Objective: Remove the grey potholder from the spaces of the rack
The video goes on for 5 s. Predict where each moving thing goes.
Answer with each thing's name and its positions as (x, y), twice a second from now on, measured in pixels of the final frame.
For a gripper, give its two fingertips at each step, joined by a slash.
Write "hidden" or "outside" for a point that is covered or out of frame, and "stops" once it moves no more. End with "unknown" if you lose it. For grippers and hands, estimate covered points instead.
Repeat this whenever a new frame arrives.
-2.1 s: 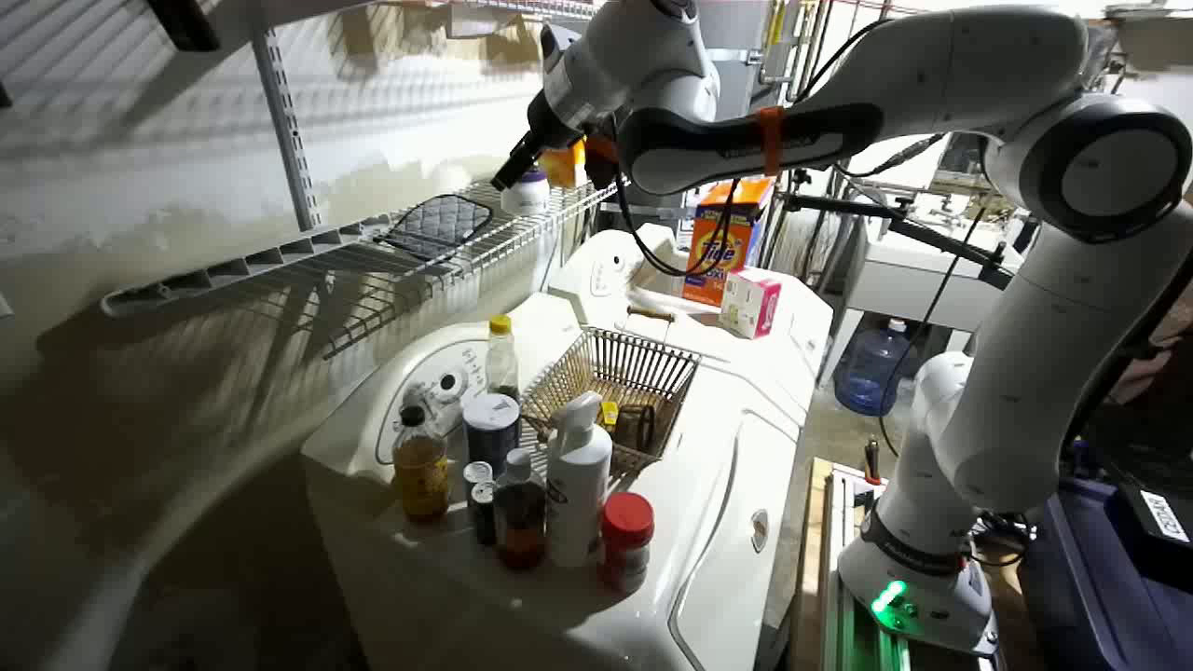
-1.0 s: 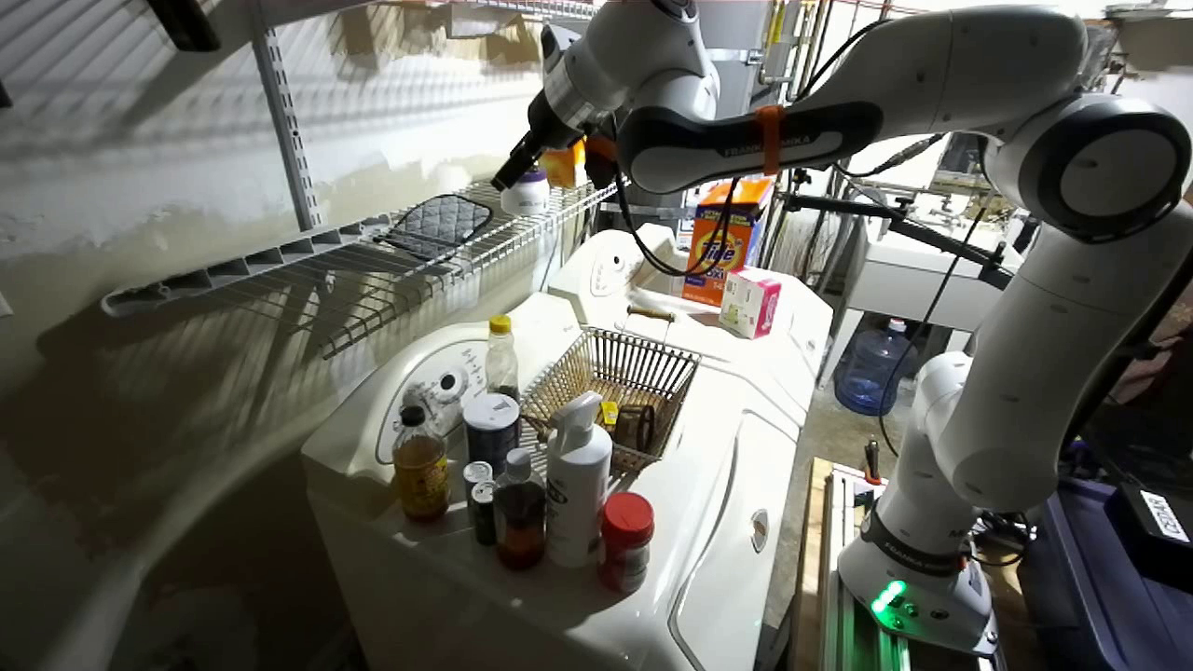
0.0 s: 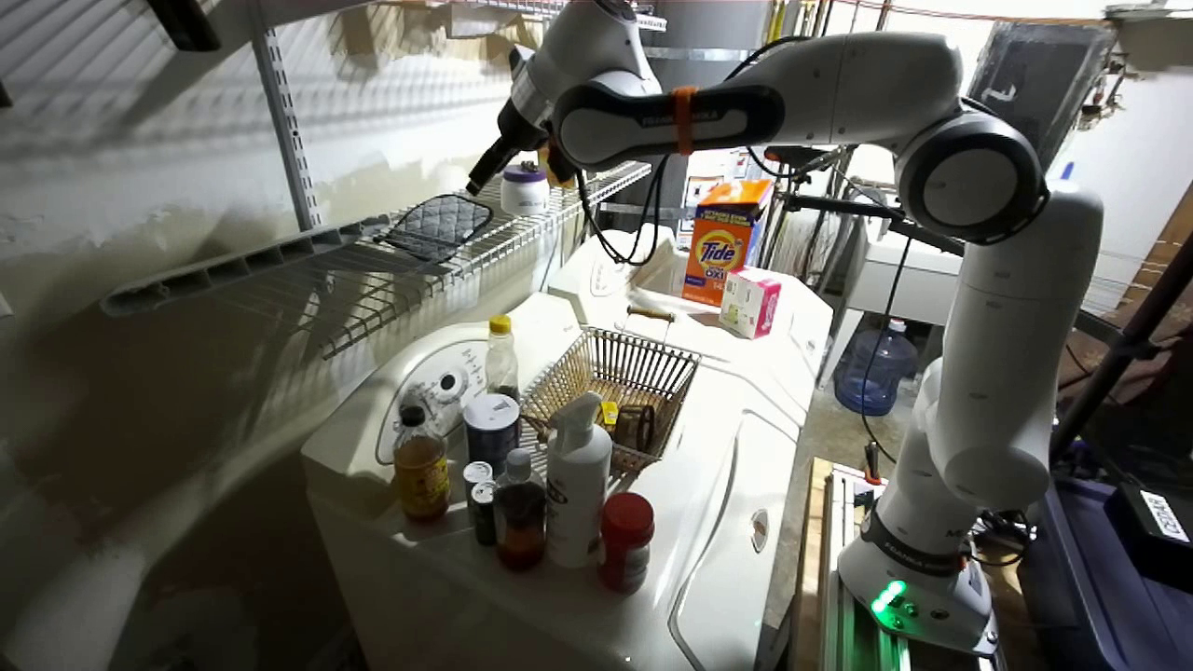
grey quilted potholder: (438, 226) (438, 226) (438, 226) (438, 226) (436, 226) (433, 224) (430, 221) (428, 223) (424, 216) (409, 184) (402, 165)
gripper: (497, 166)/(472, 190) (489, 183)/(465, 204) (492, 191)/(467, 210) (502, 198)/(474, 215) (503, 210)/(475, 223) (488, 217)/(468, 221) (475, 223)/(471, 224) (460, 226)/(458, 227) (449, 222)/(447, 224) (443, 176)/(440, 178) (444, 156)/(441, 157)

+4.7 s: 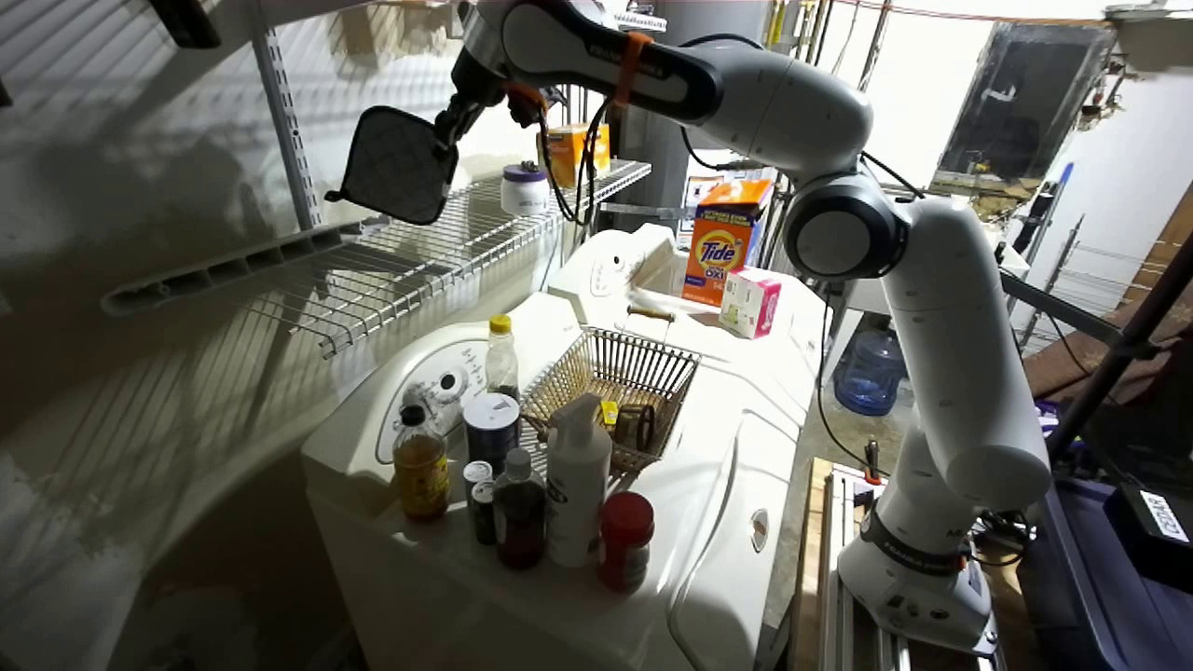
grey quilted potholder: (399, 164) (404, 166) (405, 168) (421, 194) (427, 209) (427, 204) (423, 194) (422, 217) (429, 229) (434, 235) (438, 240)
gripper: (442, 156)/(440, 157) (446, 156)/(444, 158) (448, 159)/(445, 159) (461, 189)/(458, 188) (460, 204)/(457, 201) (452, 195)/(449, 192) (450, 181)/(447, 178) (456, 207)/(453, 205) (479, 209)/(461, 206) (493, 177)/(463, 191) (503, 154)/(475, 174)

